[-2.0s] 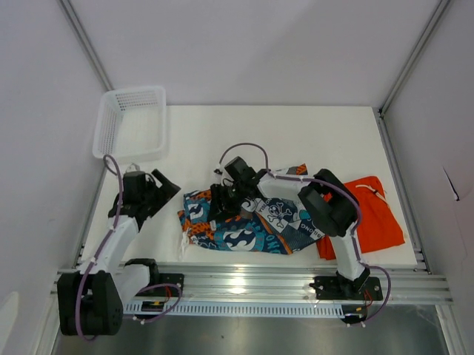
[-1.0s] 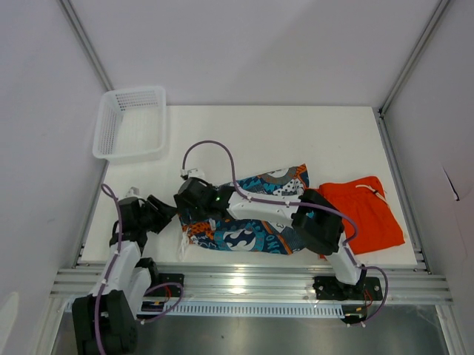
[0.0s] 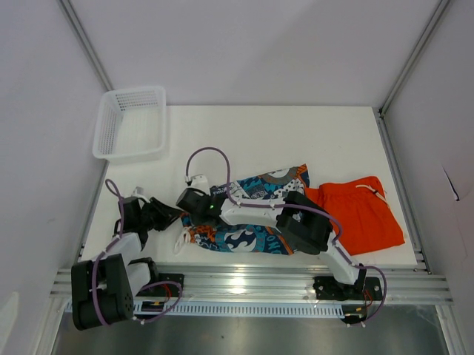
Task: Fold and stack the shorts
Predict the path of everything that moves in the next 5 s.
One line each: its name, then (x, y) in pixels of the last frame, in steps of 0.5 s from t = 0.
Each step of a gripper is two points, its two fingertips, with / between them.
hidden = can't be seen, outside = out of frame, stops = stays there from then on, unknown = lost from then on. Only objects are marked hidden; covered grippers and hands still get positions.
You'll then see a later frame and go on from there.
robot's left gripper: (178, 215)/(181, 211) (180, 212)/(180, 211) (179, 208)/(179, 208) (176, 204)/(176, 204) (175, 204)/(175, 204) (175, 207)/(175, 207) (172, 204)/(173, 204) (167, 207)/(172, 198) (175, 207)/(181, 198) (181, 206)/(186, 198) (185, 204)/(186, 202)
robot's right gripper: (196, 218)/(206, 215) (192, 221)/(202, 217) (191, 221)/(201, 218) (183, 225)/(195, 221) (189, 227)/(194, 225) (185, 240)/(190, 238) (186, 241)/(192, 239) (198, 218)/(201, 217) (195, 221)/(199, 220) stops

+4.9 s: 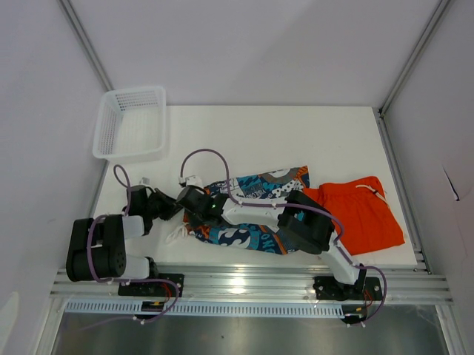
robot's left gripper: (185, 203)/(185, 203) (183, 203)/(185, 200) (187, 201)/(191, 196) (191, 198)/(192, 198) (192, 198)/(192, 198) (189, 200)/(189, 200) (187, 200)/(187, 200) (184, 200)/(184, 200) (174, 204)/(182, 193) (176, 212)/(186, 199) (177, 215)/(188, 203)
robot's right gripper: (191, 221)/(195, 219) (201, 217)/(202, 217) (200, 216)/(200, 216) (199, 216)/(200, 216) (198, 217)/(199, 217) (192, 223)/(193, 223) (184, 234)/(199, 229) (189, 225)/(204, 220) (201, 209)/(201, 209) (194, 208)/(194, 208) (199, 204)/(199, 204)

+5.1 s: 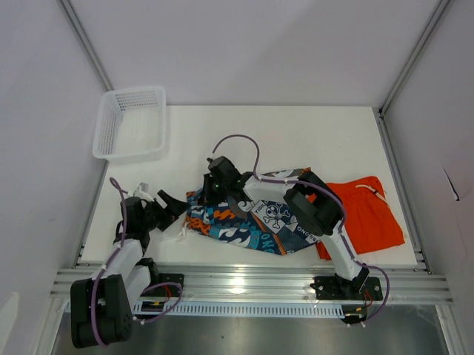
robot's left gripper: (178, 216)/(189, 205) (182, 216)/(194, 206) (182, 220)/(193, 207) (171, 207)/(181, 190) (159, 210)/(169, 190) (158, 211)/(168, 191) (155, 211)/(164, 191) (155, 211)/(165, 191) (168, 214)/(178, 196) (180, 212)/(190, 193) (190, 210)/(199, 192)
robot's right gripper: (199, 203)/(199, 203) (197, 198)/(198, 198) (207, 207)/(221, 202) (202, 227)/(216, 204) (196, 238)/(204, 213) (188, 243)/(195, 217) (193, 236)/(198, 214) (198, 221)/(198, 220) (202, 218)/(202, 218) (202, 214)/(202, 214) (200, 214)/(200, 214)

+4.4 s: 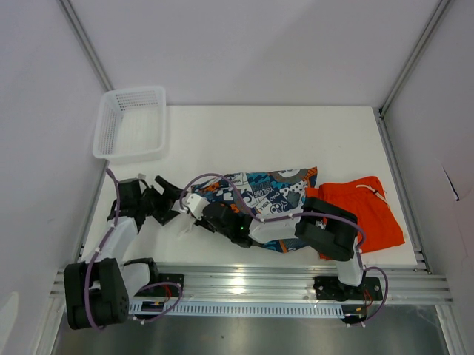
blue patterned shorts: (262, 208) (262, 208) (261, 208) (261, 208) (255, 207) (244, 206) (227, 204) (226, 204) (224, 201) (228, 202) (227, 204)
robot's left gripper: (179, 212)/(189, 193) (189, 211)/(199, 193) (197, 206)/(204, 193) (200, 199)/(200, 199) (193, 199)/(193, 199) (185, 194)/(185, 194) (170, 182)/(170, 182) (172, 180)/(172, 180) (174, 169)/(174, 169) (192, 173)/(192, 173) (204, 171)/(205, 171)
robot's right gripper: (202, 214)/(202, 214) (200, 214)/(200, 214) (199, 214)/(199, 214) (194, 224)/(201, 211) (213, 205)/(213, 205) (223, 225)/(223, 225) (218, 231)/(218, 231) (205, 215)/(205, 215) (206, 229)/(206, 229) (198, 222)/(198, 222) (190, 219)/(190, 219)

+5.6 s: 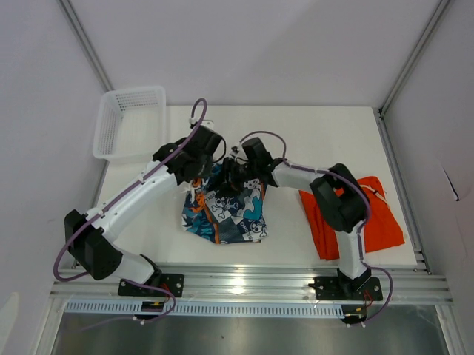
robot's left gripper: (202, 170)/(202, 170) (208, 174)/(208, 174) (225, 181)/(226, 181) (239, 196)/(242, 197) (238, 194)/(261, 196) (230, 189)/(257, 189) (223, 210)/(248, 214) (230, 213)/(253, 217) (232, 216)/(254, 221) (232, 218)/(253, 224) (232, 219)/(251, 226)
robot's right gripper: (209, 191)/(215, 196) (251, 187)/(257, 190) (267, 195)/(269, 196) (271, 205)/(273, 205) (279, 205)/(281, 206) (268, 194)/(283, 202) (251, 193)/(264, 205) (248, 193)/(262, 204) (249, 193)/(264, 204) (248, 194)/(256, 200) (243, 194)/(249, 198)

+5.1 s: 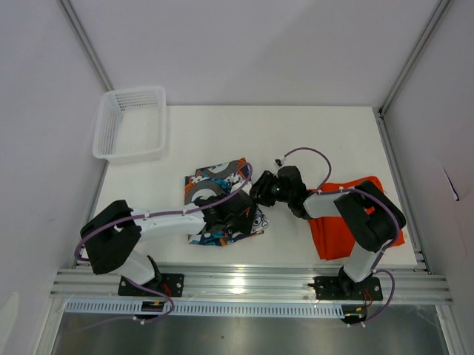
blue patterned shorts: (224, 203) (221, 202) (217, 201) (217, 201) (215, 201) (212, 201) (215, 202) (224, 206) (237, 210) stops
robot's left gripper: (232, 219)/(251, 226) (234, 217)/(251, 224) (234, 206)/(258, 214) (198, 194)/(223, 193) (184, 191)/(207, 186) (193, 188)/(204, 184) (196, 197)/(204, 194) (201, 216)/(212, 212) (185, 204)/(206, 195) (201, 204)/(222, 201) (215, 188)/(233, 188)
robot's right gripper: (243, 194)/(248, 197) (236, 183)/(237, 183) (230, 178)/(237, 180) (237, 172)/(257, 179) (231, 224)/(235, 226) (221, 221)/(223, 223) (232, 226)/(233, 227) (260, 211)/(261, 212) (254, 201)/(273, 202) (268, 192)/(287, 193) (269, 191)/(287, 193)

